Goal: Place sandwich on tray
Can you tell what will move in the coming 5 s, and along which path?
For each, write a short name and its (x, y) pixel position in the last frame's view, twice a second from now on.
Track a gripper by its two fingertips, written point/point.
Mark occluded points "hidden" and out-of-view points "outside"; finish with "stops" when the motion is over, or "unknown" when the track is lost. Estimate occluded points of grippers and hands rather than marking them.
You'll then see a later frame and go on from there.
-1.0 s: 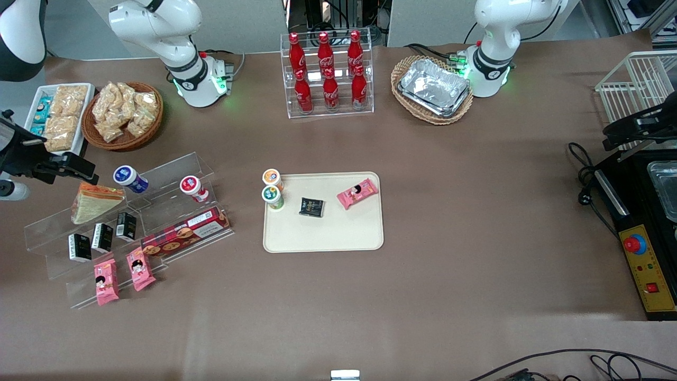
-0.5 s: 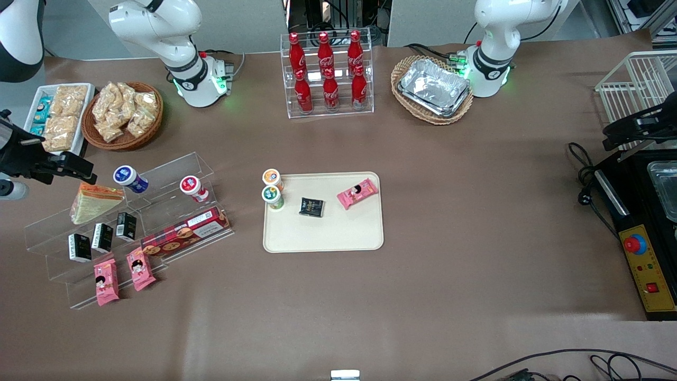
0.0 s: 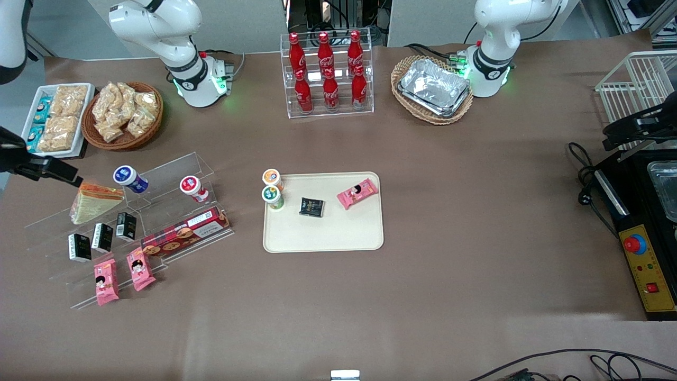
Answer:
wrapped triangular sandwich: (96, 201) (96, 201) (96, 201) (96, 201) (96, 201) (96, 201) (96, 201) (96, 201) (96, 201) (84, 199) (48, 185)
gripper: (43, 176)/(80, 182) (27, 168)/(53, 188) (27, 166)/(37, 198) (34, 167)/(35, 199) (56, 175)/(57, 206) (69, 176)/(70, 207) (81, 181)/(82, 211) (89, 183)/(90, 212) (95, 192)/(95, 207) (83, 194)/(84, 201) (46, 180)/(46, 187)

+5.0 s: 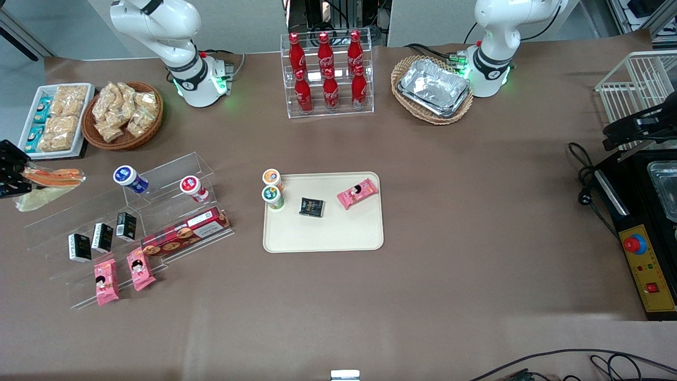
wrapped triangular sandwich: (48, 185) (107, 194) (183, 205) (258, 217) (309, 226) (314, 230) (320, 234) stops
gripper: (46, 180)/(46, 187) (108, 187)/(108, 195) (208, 204)/(207, 211) (282, 215)/(281, 222) (323, 220)/(322, 226) (326, 227)/(326, 233) (327, 230)/(327, 236) (326, 231)/(324, 244) (311, 223)/(306, 252) (295, 200)/(293, 232) (218, 197)/(229, 228)

